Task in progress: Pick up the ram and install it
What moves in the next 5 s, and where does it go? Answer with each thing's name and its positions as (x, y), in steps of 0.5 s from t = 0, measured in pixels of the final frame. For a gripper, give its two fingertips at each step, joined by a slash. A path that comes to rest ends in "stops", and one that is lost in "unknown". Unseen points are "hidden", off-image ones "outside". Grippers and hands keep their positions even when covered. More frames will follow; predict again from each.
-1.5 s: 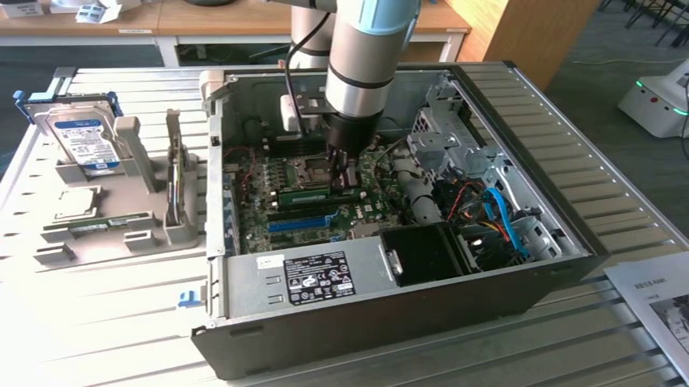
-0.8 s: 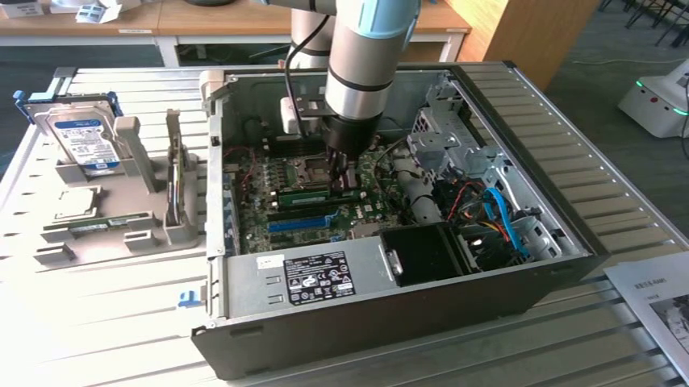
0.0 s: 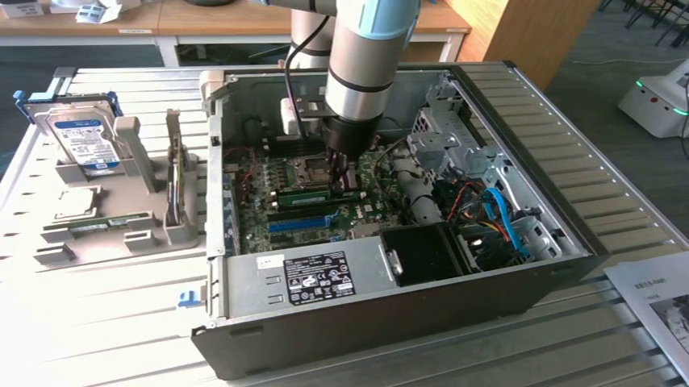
black robot gripper: (332, 196)/(332, 191) (332, 196)/(332, 191) (332, 196)/(332, 191) (332, 196)/(332, 191) (332, 199)/(331, 188) (332, 200)/(331, 187) (332, 200)/(331, 186) (332, 199)/(331, 185) (332, 194)/(331, 181) (332, 190)/(332, 177) (332, 186)/(332, 173)

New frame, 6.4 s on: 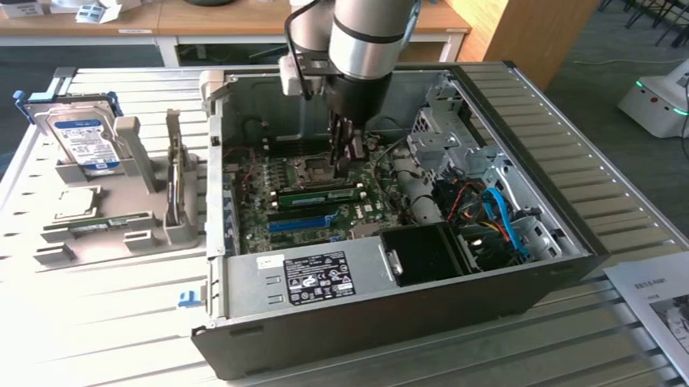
black robot gripper: (334, 176)/(333, 163) (334, 172)/(333, 159) (335, 168)/(334, 155) (335, 163)/(334, 150) (336, 159)/(335, 146) (336, 155)/(335, 142) (336, 153)/(335, 140) (337, 150)/(336, 137) stops

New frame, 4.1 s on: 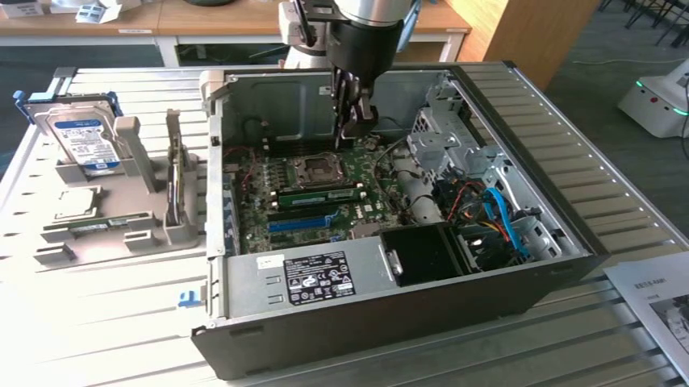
black robot gripper: (337, 148)/(336, 135) (337, 148)/(336, 135) (337, 146)/(336, 137) (336, 143)/(336, 139) (341, 140)/(341, 136) (346, 138)/(346, 134) (351, 135)/(351, 132) (354, 135)/(354, 132) (356, 137)/(356, 134) stops

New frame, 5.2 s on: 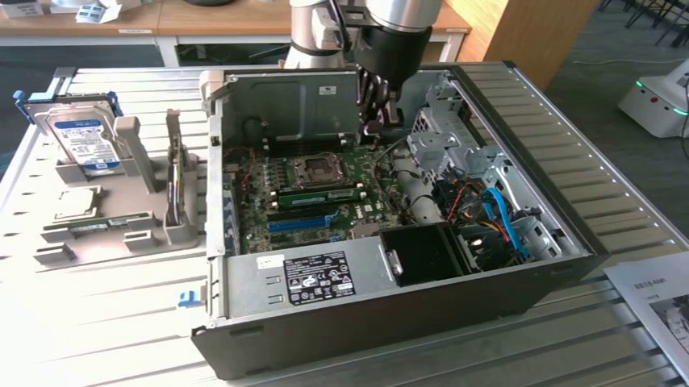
black robot gripper: (360, 143)/(360, 140) (358, 148)/(358, 144) (358, 151)/(358, 148) (357, 155)/(357, 151) (356, 158)/(356, 155) (356, 161)/(356, 158) (356, 163)/(356, 160) (356, 166)/(356, 162) (356, 168)/(356, 165) stops

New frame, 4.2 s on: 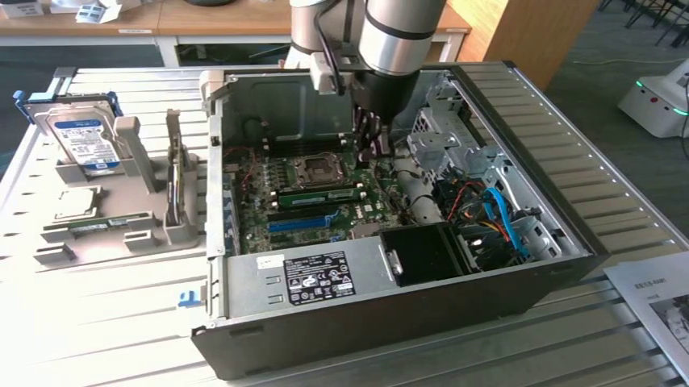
black robot gripper: (356, 169)/(356, 166) (356, 171)/(356, 168) (356, 173)/(356, 170) (355, 176)/(355, 173) (354, 178)/(354, 175) (354, 181)/(354, 178) (354, 183)/(354, 180) stops

